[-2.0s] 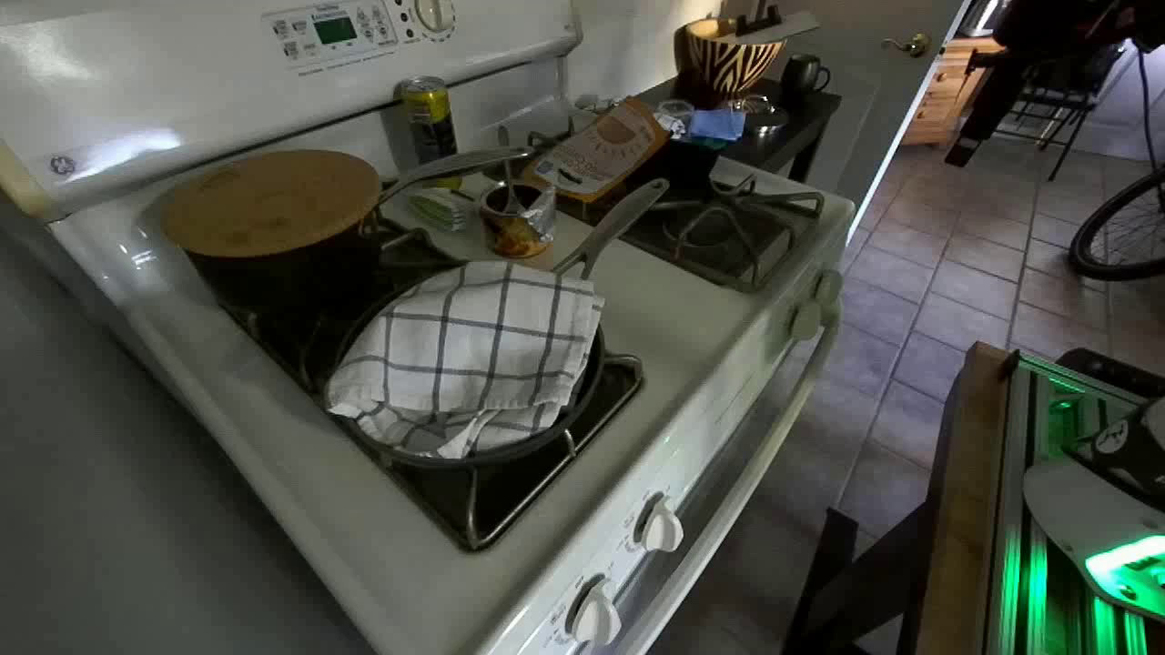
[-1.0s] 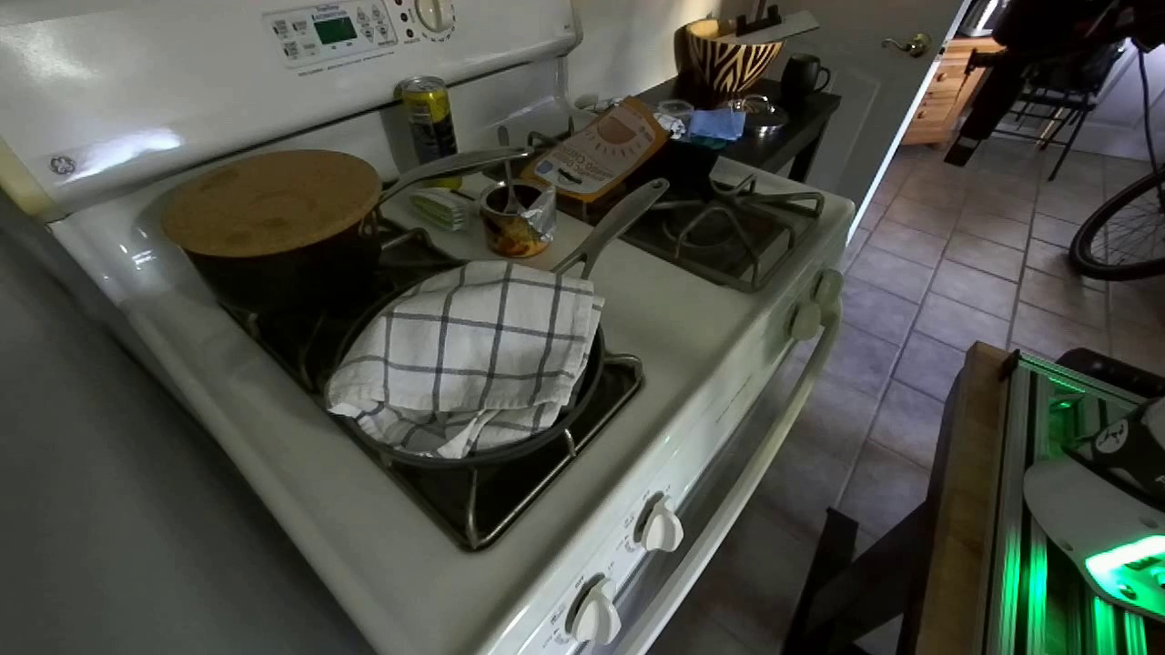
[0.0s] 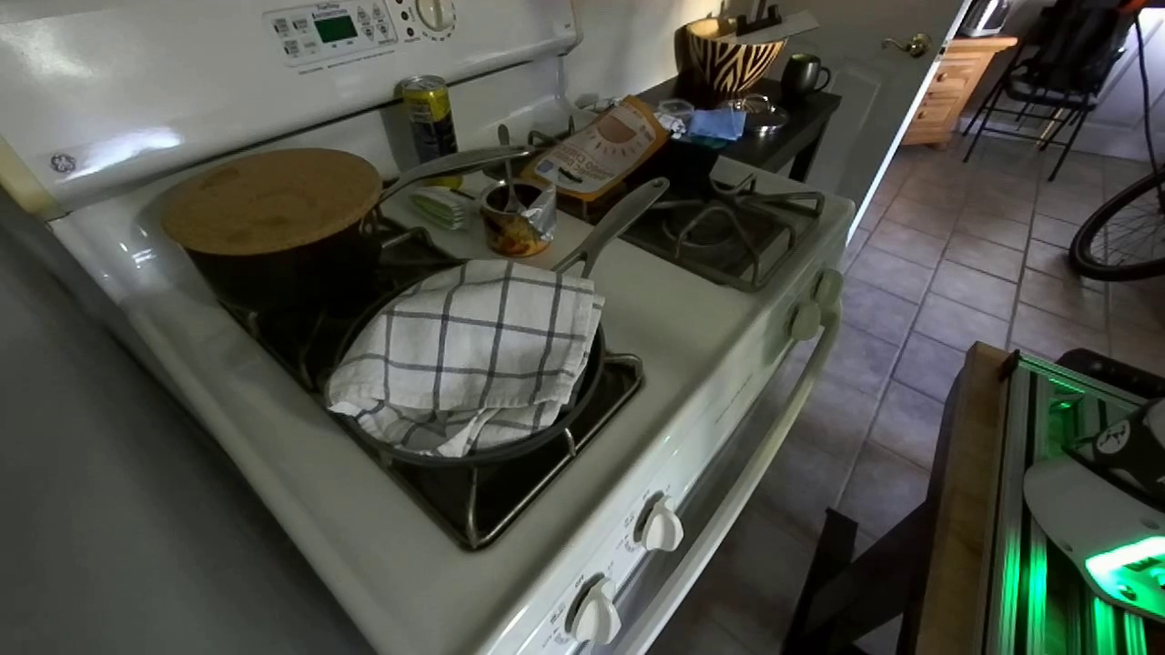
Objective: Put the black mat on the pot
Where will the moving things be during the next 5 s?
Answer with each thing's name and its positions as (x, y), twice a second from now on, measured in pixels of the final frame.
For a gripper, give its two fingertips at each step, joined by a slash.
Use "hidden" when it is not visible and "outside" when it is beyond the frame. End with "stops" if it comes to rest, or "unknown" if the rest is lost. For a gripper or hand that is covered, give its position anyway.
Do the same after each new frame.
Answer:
gripper: outside outside outside outside (806, 12)/(799, 30) (792, 73)/(802, 71) (780, 86)/(789, 80) (749, 114)/(761, 105) (709, 134)/(721, 124) (692, 146)/(701, 135) (687, 161)/(692, 152)

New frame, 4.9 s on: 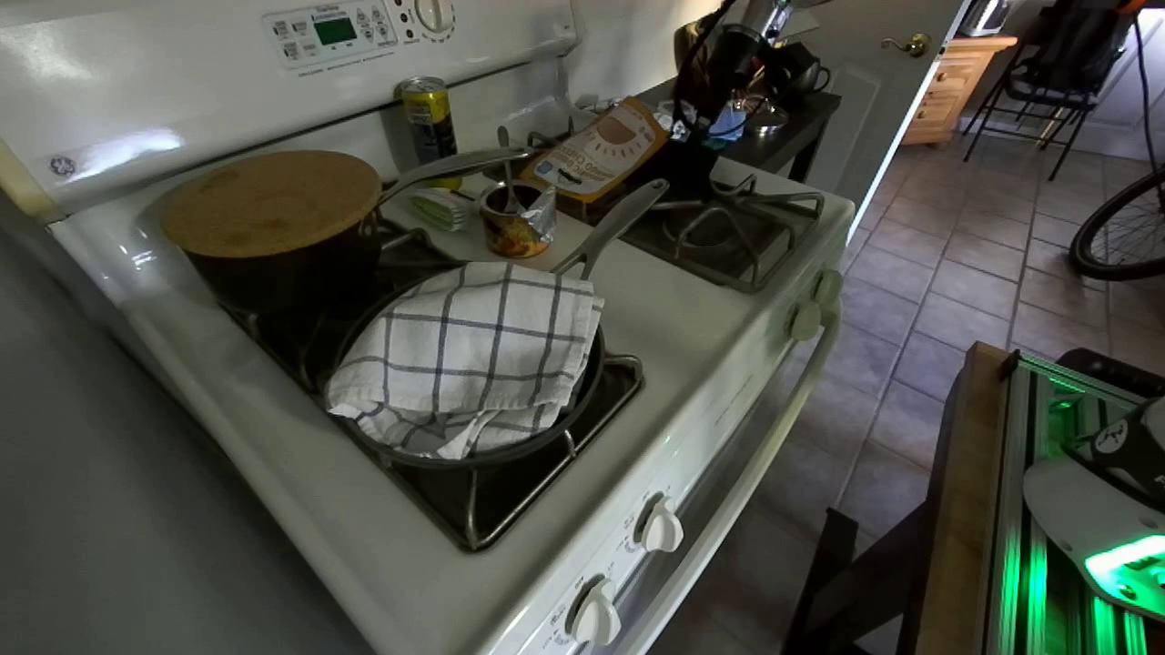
black mat: (652, 176) (657, 166) (683, 119) (701, 36) hidden hidden hidden (441, 3) (401, 4) (269, 14) (205, 63)
gripper: (689, 157)/(694, 148) (690, 148)/(691, 144) (721, 81)/(722, 79) outside outside outside outside outside outside outside outside

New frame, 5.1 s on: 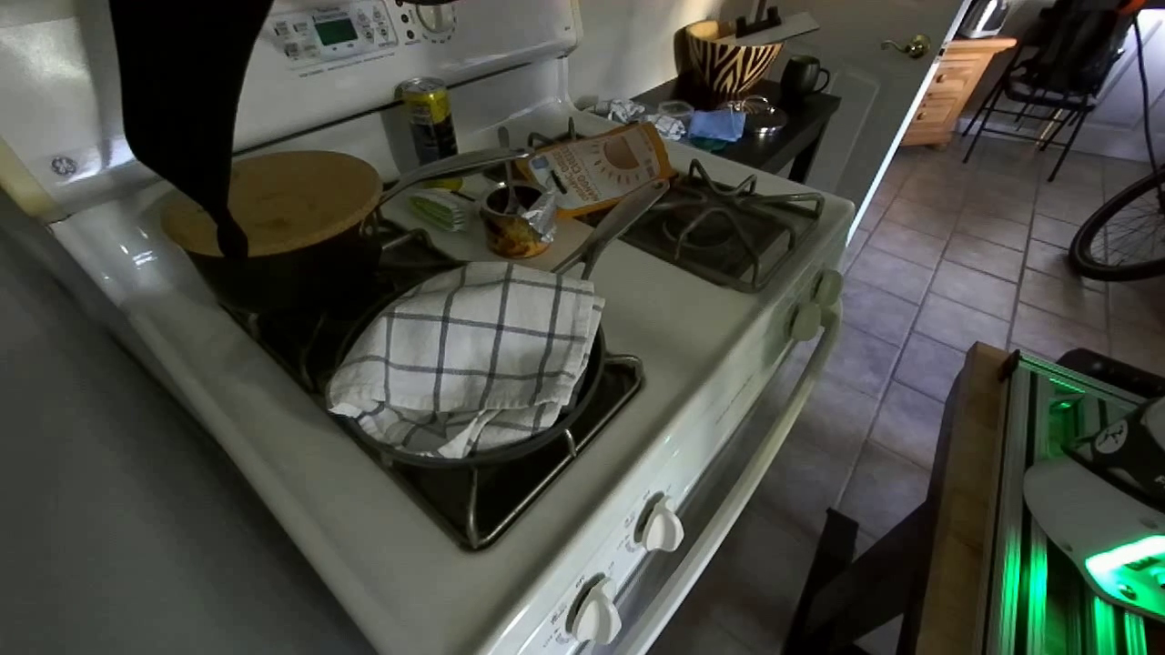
black mat: (189, 76) (184, 91) (213, 87) (215, 96) (206, 104) (204, 115) (237, 142) (243, 154) (260, 155) (275, 161) (281, 171)
gripper: outside (201, 3)/outside (230, 19)/(225, 14) (235, 39)/(230, 34) (228, 48)/(223, 44) (255, 74)/(251, 71) (310, 104)/(307, 103) (322, 126)/(320, 126) (338, 129)/(335, 130) (361, 135)/(352, 139) (389, 127)/(361, 140)

